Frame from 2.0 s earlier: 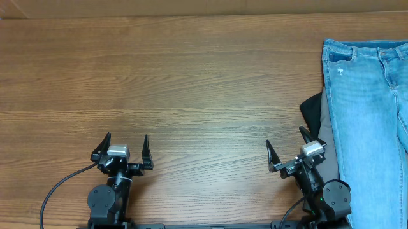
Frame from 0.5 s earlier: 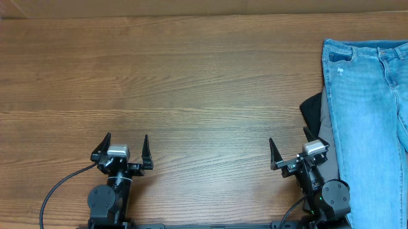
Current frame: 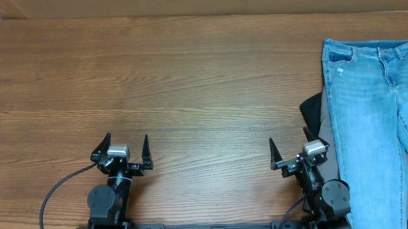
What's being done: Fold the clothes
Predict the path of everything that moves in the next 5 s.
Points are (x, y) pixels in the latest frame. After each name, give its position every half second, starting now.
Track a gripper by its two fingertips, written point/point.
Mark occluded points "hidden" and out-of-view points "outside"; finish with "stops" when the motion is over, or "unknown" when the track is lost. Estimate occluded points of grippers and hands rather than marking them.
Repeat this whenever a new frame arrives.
light blue jeans: (373, 132) (373, 132) (373, 132) (373, 132) (373, 132) (373, 132) (375, 132) (378, 131) (375, 129) (349, 122) (230, 119)
robot's left gripper: (110, 134)/(145, 136) (110, 134)/(145, 136) (117, 128)/(152, 135) (96, 109)/(139, 117) (102, 88)/(142, 92) (105, 92)/(145, 96) (105, 93)/(145, 97) (105, 93)/(145, 97) (105, 93)/(145, 97) (92, 81)/(136, 85) outside/(63, 71)
robot's right gripper: (271, 139)/(304, 128) (271, 139)/(303, 128) (268, 140)/(299, 127) (274, 124)/(307, 115) (267, 78)/(300, 80) (316, 67)/(334, 79) (324, 87)/(334, 93) (339, 89)/(340, 90) (364, 56)/(364, 56) (317, 22)/(318, 22) (149, 111)/(175, 93)

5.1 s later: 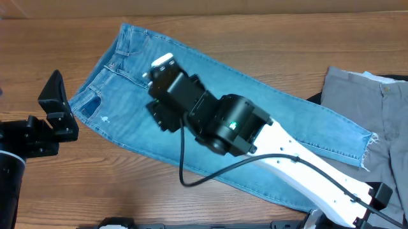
light blue jeans: (201, 119) (201, 119) (201, 119) (201, 119) (173, 124) (139, 130) stops
robot's left gripper: outside/(62, 73) (62, 53)/(113, 52) (90, 74)/(122, 68) (115, 82)/(118, 81) (98, 98)/(98, 98) (30, 132)/(31, 131) (15, 82)/(21, 77) (29, 63)/(48, 54) (33, 68)/(50, 59) (35, 72)/(54, 63) (36, 72)/(56, 63)
robot's right gripper: (159, 101)/(187, 85) (262, 39)/(294, 45) (286, 56)/(316, 67) (282, 60)/(313, 71) (281, 66)/(311, 77) (267, 72)/(295, 81) (263, 94)/(276, 98) (255, 105)/(261, 107) (273, 70)/(274, 71) (290, 80)/(300, 87) (278, 92)/(288, 98)

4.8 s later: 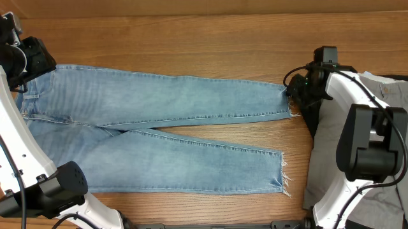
light blue jeans: (138, 128) (139, 128) (148, 123) (148, 123) (148, 123) (148, 123) (148, 123) (147, 121) (147, 118) stops
robot's left gripper: (36, 72)/(55, 62) (35, 74)/(58, 63) (33, 76)/(56, 65) outside (7, 175)/(15, 156) (32, 183)/(37, 170) (34, 182)/(37, 174) (37, 178)/(37, 178) stops
robot's right gripper: (283, 93)/(294, 100) (282, 86)/(282, 86) (291, 38)/(308, 47) (310, 42)/(333, 54) (295, 89)/(317, 103) (280, 123)/(299, 138) (278, 130)/(295, 147) (284, 140)/(302, 160) (288, 169)/(292, 175) (285, 132)/(286, 135) (292, 147)/(298, 156)

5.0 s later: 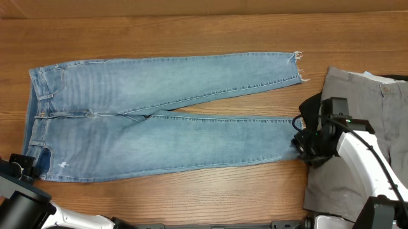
light blue jeans: (147, 115) (147, 115) (149, 114) (148, 114) (152, 123) (138, 120) stops
robot's left gripper: (38, 175)/(38, 175) (38, 175)/(38, 175) (41, 173)/(41, 173) (6, 163)/(6, 162) outside outside (4, 155)/(4, 155) (2, 160)/(2, 159) outside/(1, 164) stops
robot's right gripper: (292, 147)/(298, 156) (295, 151)/(300, 159) (301, 157)/(301, 157) (326, 124)/(326, 124) (341, 101)/(341, 101) (301, 53)/(301, 53) (287, 52)/(287, 52) (280, 58)/(280, 58) (288, 58)/(288, 58) (285, 57)/(285, 57) (275, 62)/(275, 62)

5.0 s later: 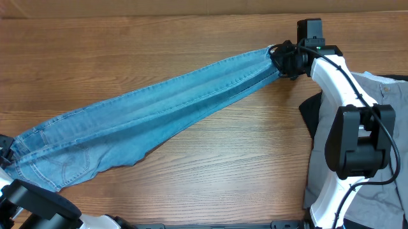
robot's left gripper: (3, 166)/(4, 164) (3, 166)/(4, 164) (3, 165)/(4, 163) (5, 165)/(6, 162) (6, 162)/(12, 153) outside/(10, 145) (15, 154)/(24, 142) (53, 170)/(59, 160) stops
robot's right gripper: (275, 62)/(275, 62) (285, 61)/(285, 61) (284, 65)/(284, 65) (280, 61)/(280, 61) (265, 44)/(284, 63) (269, 64)/(290, 80) (269, 75)/(291, 89) (271, 73)/(279, 79) (273, 77)/(273, 77) (278, 69)/(278, 69) (276, 61)/(276, 61)

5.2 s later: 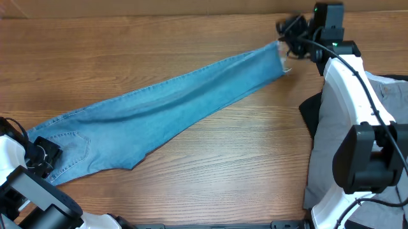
robot's right gripper: (277, 19)/(287, 34) (278, 50)/(292, 63) (274, 66)/(274, 67) (253, 32)/(256, 35) (260, 63)/(266, 71) (259, 5)/(265, 15) (268, 53)/(283, 70) (275, 64)/(283, 71) (275, 66)/(282, 71) (274, 65)/(279, 68) (276, 67)/(276, 67)

